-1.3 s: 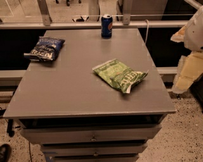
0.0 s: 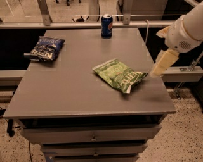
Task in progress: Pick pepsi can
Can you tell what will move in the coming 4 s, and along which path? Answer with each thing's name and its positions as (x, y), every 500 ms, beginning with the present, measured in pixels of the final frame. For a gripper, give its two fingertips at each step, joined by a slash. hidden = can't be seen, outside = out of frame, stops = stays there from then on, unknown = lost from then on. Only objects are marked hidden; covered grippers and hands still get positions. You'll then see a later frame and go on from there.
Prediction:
blue Pepsi can: (107, 27) (107, 27) (107, 27) (107, 27) (107, 27) (107, 27) (103, 26) (105, 24) (106, 21)
robot gripper: (153, 75)/(157, 34) (138, 62)/(147, 28) (124, 49)/(137, 23) (112, 40)/(128, 19) (105, 38)/(121, 20) (99, 37)/(113, 22) (98, 33)/(102, 25) (100, 30)/(103, 24) (101, 28)/(103, 21)

